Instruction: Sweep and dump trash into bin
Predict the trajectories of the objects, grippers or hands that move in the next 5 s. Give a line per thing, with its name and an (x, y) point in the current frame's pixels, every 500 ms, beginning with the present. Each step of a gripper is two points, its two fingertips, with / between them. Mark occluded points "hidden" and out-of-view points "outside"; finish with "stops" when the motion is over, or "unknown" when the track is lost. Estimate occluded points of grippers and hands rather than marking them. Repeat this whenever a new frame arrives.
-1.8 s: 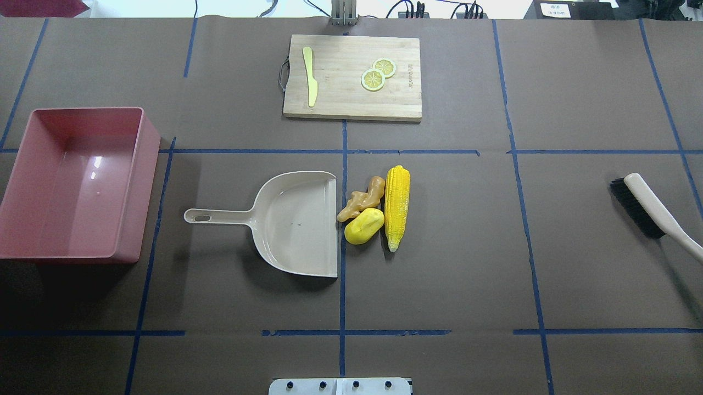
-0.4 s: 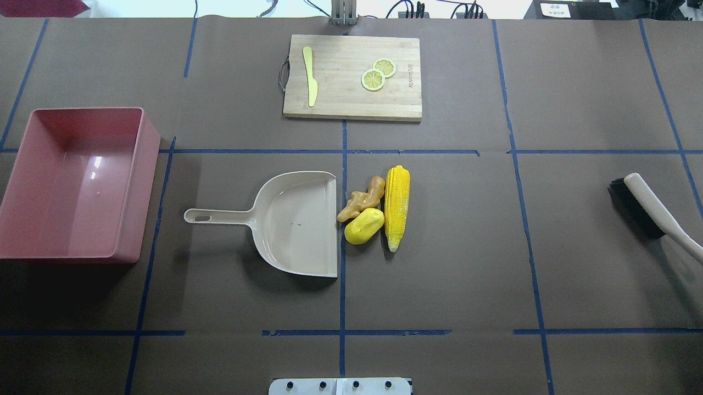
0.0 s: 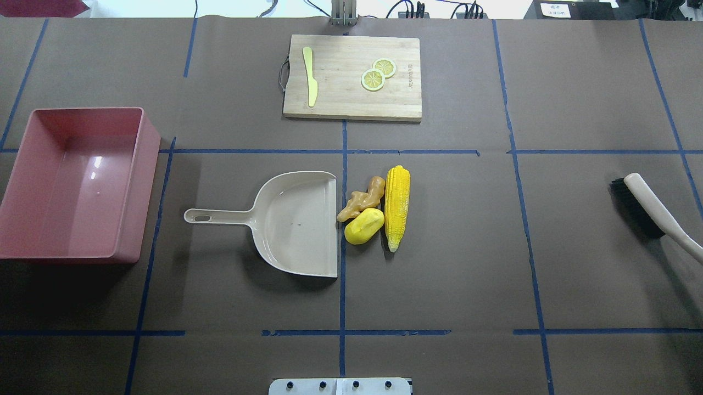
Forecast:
beige hand brush with black bristles: (658, 218) (658, 218) (659, 215) (660, 211) (653, 197) (598, 199) (533, 216) (499, 225) (491, 226) stops
robot's left gripper: outside outside outside outside outside outside outside (102, 108)/(111, 144) (205, 147)/(209, 188) (237, 182)/(238, 223) (241, 194)/(239, 235)
robot's right gripper: outside (689, 254)/outside (690, 270)/outside (687, 263)/(697, 260) (665, 246)/(677, 245) (608, 241)/(620, 242) (532, 268)/(544, 269) (495, 269)/(508, 270) (490, 271)/(502, 271) stops

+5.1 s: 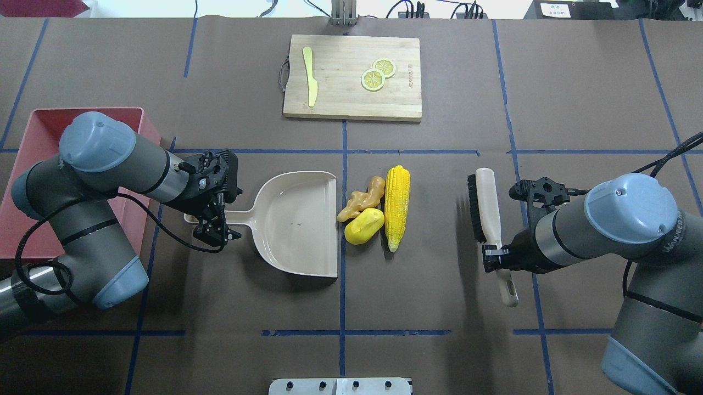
beige hand brush with black bristles: (490, 226) (490, 226) (490, 226) (490, 226) (490, 227) (489, 227) (489, 227) (488, 229) (487, 231) (478, 233) (462, 235)
beige dustpan: (281, 223) (281, 223) (281, 222) (281, 211) (272, 195) (269, 192) (252, 168) (251, 189) (265, 213) (276, 212) (281, 213)
robot's left gripper: (242, 198)/(240, 237) (243, 203)/(241, 240) (247, 209)/(245, 241) (250, 215)/(249, 228) (237, 197)/(237, 210) (233, 195)/(232, 209) (212, 167)/(213, 181) (218, 187)/(215, 201) (230, 208)/(228, 222) (241, 209)/(240, 223) (246, 211)/(245, 225)
robot's right gripper: (488, 271)/(501, 271) (488, 270)/(501, 271) (489, 270)/(501, 271) (489, 271)/(501, 271) (488, 271)/(500, 272) (488, 272)/(500, 272) (488, 272)/(500, 273) (486, 273)/(498, 274) (485, 275)/(497, 275) (478, 275)/(490, 276) (461, 277)/(472, 277)

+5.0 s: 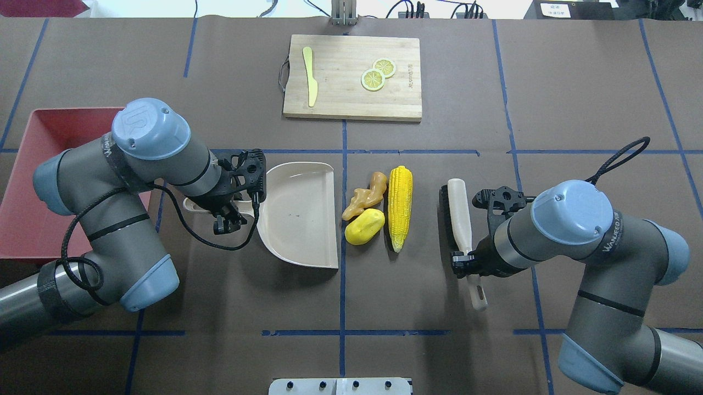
beige hand brush with black bristles: (461, 235) (443, 237) (425, 239) (407, 236) (389, 234) (369, 233) (354, 235) (340, 236) (332, 235) (330, 234) (338, 232)
yellow corn cob: (400, 206) (400, 206) (399, 206) (383, 204) (366, 203) (348, 203) (332, 205) (317, 207) (308, 207) stops
tan ginger root: (367, 195) (367, 195) (366, 195) (353, 192) (339, 188) (326, 184) stops
yellow toy potato: (365, 227) (365, 227) (364, 227) (353, 227) (341, 227) (323, 227) (311, 232) (300, 236) (291, 237) stops
robot's right gripper: (460, 277)/(472, 278) (441, 284)/(453, 285) (421, 282)/(433, 283) (406, 276)/(417, 277) (387, 274)/(399, 275) (363, 275)/(375, 275) (346, 278)/(358, 277) (335, 280)/(347, 279) (324, 280)/(336, 279) stops

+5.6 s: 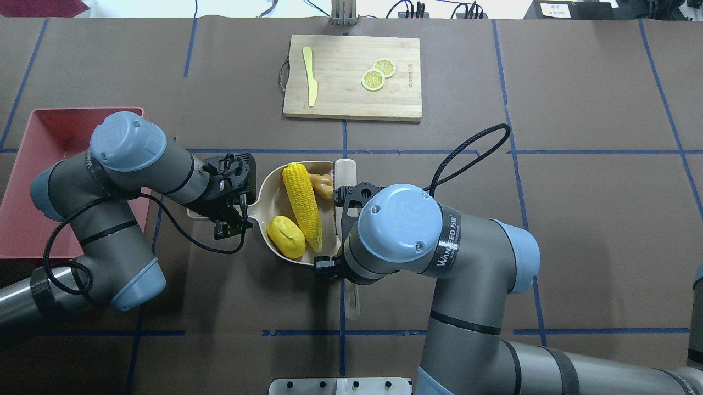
beige hand brush with black bristles: (347, 229) (383, 216) (409, 211) (419, 203) (423, 200) (423, 200) (424, 201) (427, 202) stops
beige dustpan: (285, 212) (284, 199) (267, 162) (214, 124) (148, 96) (78, 77) (22, 78) (0, 88) (0, 103) (0, 115) (0, 116)
yellow corn cob: (303, 205) (301, 192) (281, 155) (232, 124) (164, 96) (96, 77) (34, 85) (6, 99) (0, 117) (23, 143) (75, 162)
tan ginger root: (326, 183) (328, 173) (310, 134) (253, 104) (185, 76) (119, 58) (50, 61) (19, 74) (14, 93) (49, 123) (111, 152)
yellow toy potato: (286, 237) (285, 224) (266, 188) (215, 153) (148, 124) (81, 106) (23, 113) hidden hidden hidden (65, 235)
robot's left gripper: (252, 215)/(252, 228) (252, 206)/(252, 220) (228, 172)/(229, 185) (178, 142)/(179, 154) (109, 119)/(111, 131) (36, 101)/(39, 114) outside outside outside outside outside
robot's right gripper: (340, 278)/(353, 277) (386, 265)/(399, 264) (409, 261)/(422, 260) (420, 253)/(433, 251) (424, 247)/(437, 246) (424, 247)/(437, 246) (426, 249)/(439, 247) (428, 250)/(441, 248) stops

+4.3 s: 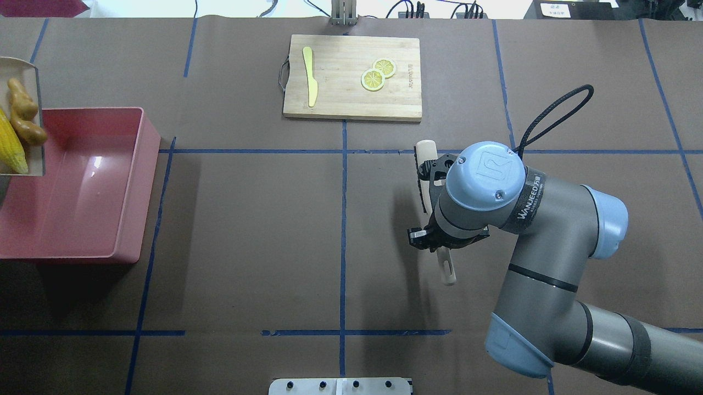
beige dustpan: (0, 115) (0, 116) (0, 105) (8, 73) (74, 67) (176, 129) (240, 188) (274, 225) (280, 227) stops
yellow corn cob: (3, 136) (55, 155) (90, 167) stops
tan ginger root: (25, 112) (88, 141) (130, 160) (130, 160) (130, 160) (130, 160) hidden hidden hidden hidden hidden
robot's left gripper: outside outside outside outside (22, 87)/(26, 100) (146, 147)/(147, 159) (217, 201)/(216, 214) (242, 223)/(240, 236) (248, 219)/(246, 234) (246, 197)/(242, 233) (222, 165)/(227, 208)

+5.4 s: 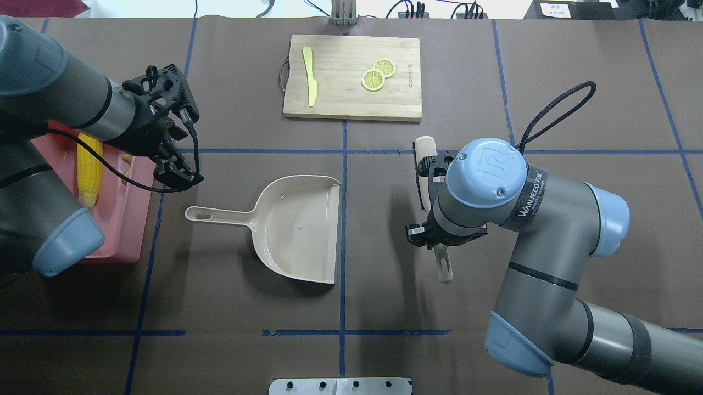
beige hand brush with black bristles: (429, 201) (429, 200) (429, 199) (430, 196) (436, 190) (492, 176) (587, 189) (641, 217) (655, 227) (647, 230) (641, 233)
robot's left gripper: (185, 140)/(200, 180) (110, 109)/(139, 139) outside outside outside outside outside outside outside outside outside
robot's right gripper: (431, 248)/(444, 247) (431, 247)/(444, 246) (431, 246)/(444, 245) (430, 245)/(443, 244) (434, 239)/(447, 238) (491, 221)/(504, 220) (592, 238)/(604, 237) (651, 269)/(663, 268) (665, 274)/(677, 274) (663, 269)/(682, 268) (683, 245)/outside

